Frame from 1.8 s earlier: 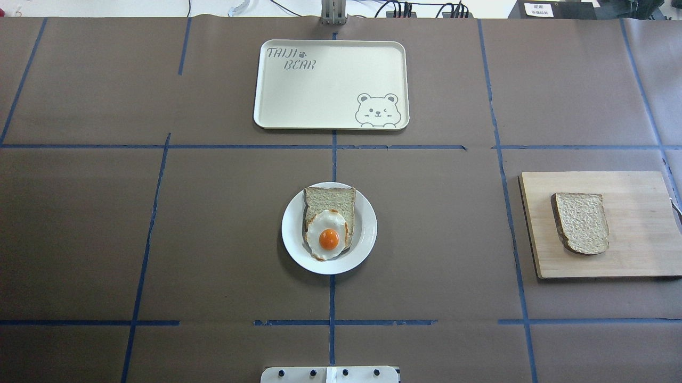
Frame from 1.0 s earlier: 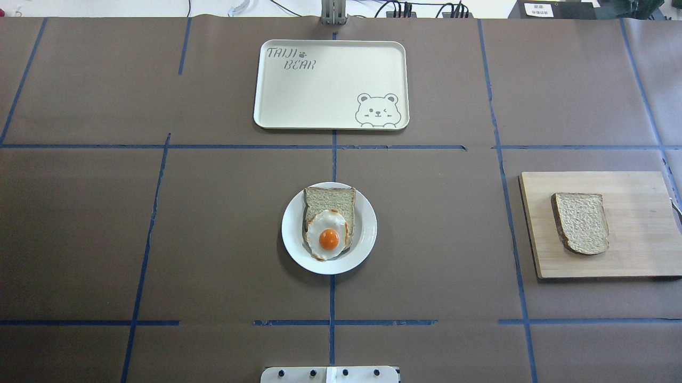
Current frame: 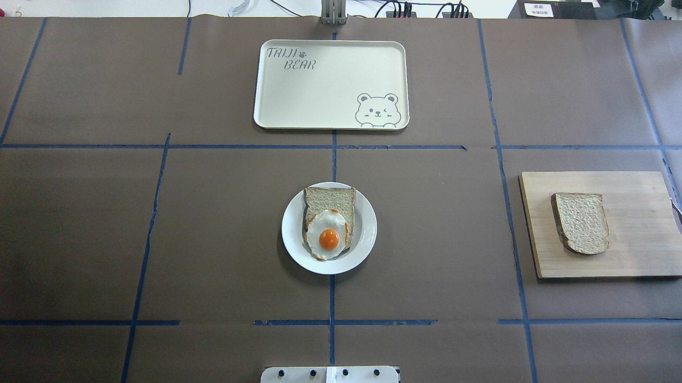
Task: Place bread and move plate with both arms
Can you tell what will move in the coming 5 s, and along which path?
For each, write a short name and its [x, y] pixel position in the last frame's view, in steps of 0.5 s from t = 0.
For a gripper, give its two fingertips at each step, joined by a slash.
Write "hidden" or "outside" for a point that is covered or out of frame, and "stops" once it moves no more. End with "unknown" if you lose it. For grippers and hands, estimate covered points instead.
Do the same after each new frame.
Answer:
robot's right gripper: outside [665, 159]/outside [622, 177]/[658, 182] [602, 197]/[635, 200] [596, 210]/[625, 211] [594, 214]/[622, 216] [593, 216]/[616, 217] [597, 217]/[608, 217] [596, 217]/[607, 218] [596, 219]/[604, 219] [595, 220]/[597, 220]

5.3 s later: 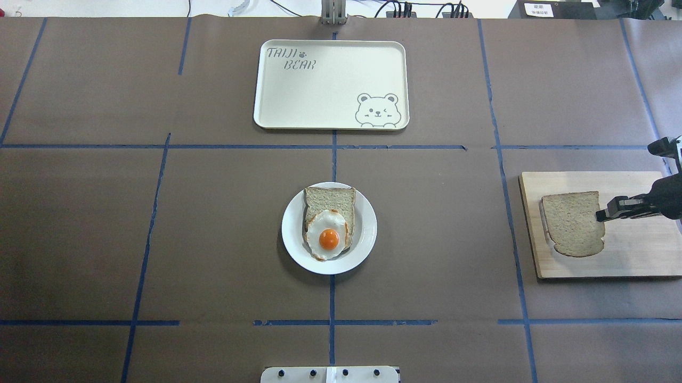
loose bread slice: [572, 223] [560, 202] [483, 196] [398, 193] [337, 197] [324, 212] [327, 219] stops
robot's left gripper: outside outside outside outside outside outside outside outside outside outside [67, 152]/[101, 155]
robot's right gripper: [598, 217]/[599, 217] [589, 197]/[590, 197] [502, 164]/[503, 164] [403, 173]/[404, 173] [353, 190]/[354, 190] [343, 207]/[344, 207] [348, 213]/[349, 213] [345, 212]/[361, 212] [376, 183]/[414, 183] [462, 161]/[502, 151] [583, 149]/[621, 136]

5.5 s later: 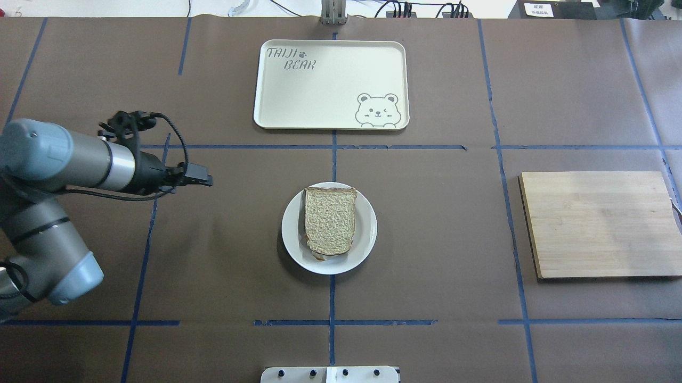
loose bread slice: [329, 220] [329, 220] [329, 220] [329, 220] [329, 215] [329, 209] [332, 208] [332, 182] [338, 115] [335, 67] [323, 45]
white plate with toast and egg: [329, 228] [329, 228] [329, 228] [329, 228] [331, 226] [332, 224] [334, 223] [334, 199] [339, 131] [335, 80] [323, 56]
robot's left gripper: [175, 187]/[208, 181] [251, 222]/[279, 206] [269, 230]/[290, 210] [285, 236]/[303, 214] [291, 238]/[305, 221] [298, 232]/[302, 227] [301, 228]/[302, 227] [300, 206]/[301, 205] [306, 134]/[307, 133] [300, 71]/[301, 69] [296, 63]/[297, 62]

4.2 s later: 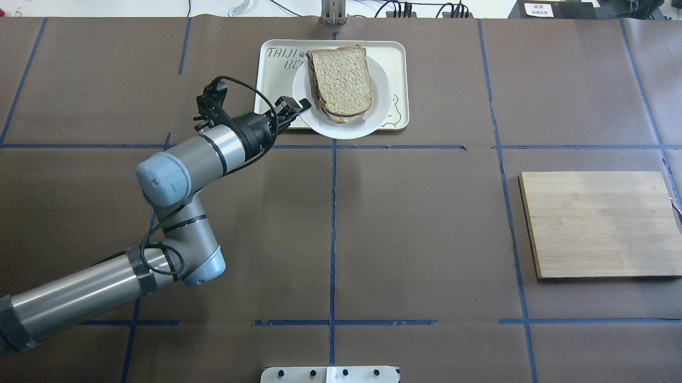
loose bread slice: [342, 80] [330, 58] [324, 46] [329, 56] [335, 65] stops
white plate with toast and egg: [342, 95] [330, 71] [323, 57] [328, 67] [332, 77] stops
robot's left gripper: [307, 103]/[308, 102] [296, 61]/[297, 60] [299, 68]/[300, 66] [307, 82]/[312, 73] [290, 94]/[308, 68] [229, 112]/[258, 94] [140, 112]/[180, 117] [7, 110]/[49, 127] outside outside outside

